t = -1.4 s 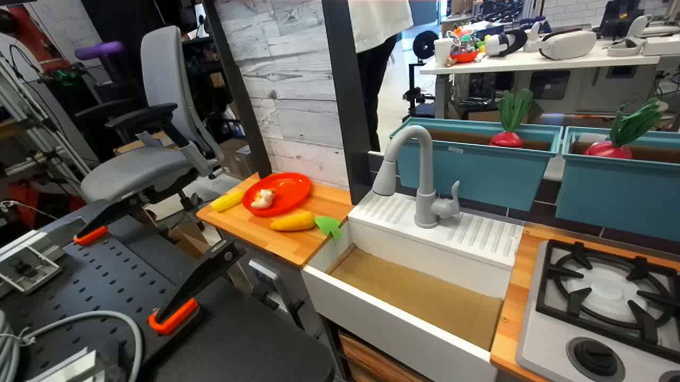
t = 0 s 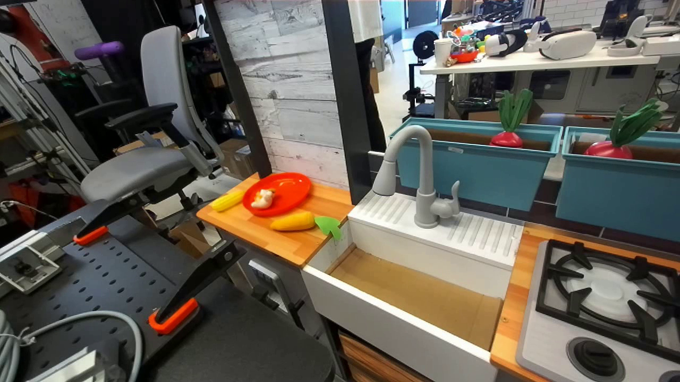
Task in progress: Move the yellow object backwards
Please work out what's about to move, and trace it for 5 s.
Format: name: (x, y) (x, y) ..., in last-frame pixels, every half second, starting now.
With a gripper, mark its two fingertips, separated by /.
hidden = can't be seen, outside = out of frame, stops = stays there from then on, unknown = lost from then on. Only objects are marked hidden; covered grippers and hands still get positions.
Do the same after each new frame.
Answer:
yellow plush carrot with green leaves: (304, 223) (304, 223) (304, 223) (304, 223) (304, 223) (304, 223) (304, 223) (304, 222) (304, 222) (293, 218) (282, 213)
gripper: outside outside (218, 25)/(200, 31) (250, 126)/(233, 109) (273, 179)/(263, 152) (293, 218)/(286, 189) (295, 234)/(288, 206) (300, 235)/(293, 213) (300, 227)/(297, 220) (289, 223)/(287, 220) (279, 219)/(276, 216)

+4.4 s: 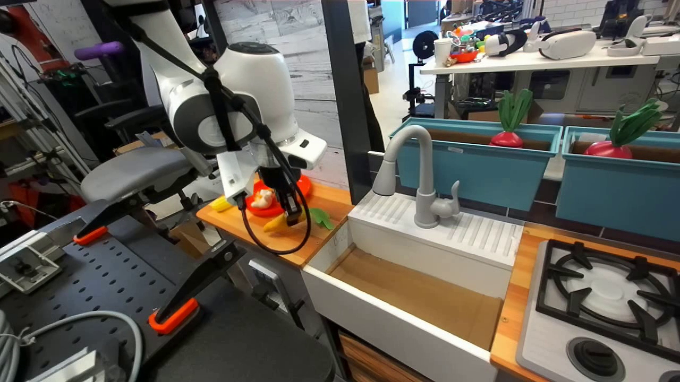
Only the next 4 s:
yellow plush carrot with green leaves: (296, 219) (279, 216) (292, 203) (303, 198) (311, 195) (314, 195) (317, 195) (318, 200) (320, 204)
gripper: (292, 224)/(291, 221) (279, 220)/(276, 218) (297, 208)/(293, 207) (308, 197)/(305, 196) (314, 201)/(310, 200) (317, 196)/(314, 195) (321, 198)/(317, 197) (322, 204)/(319, 203) (328, 204)/(312, 200)

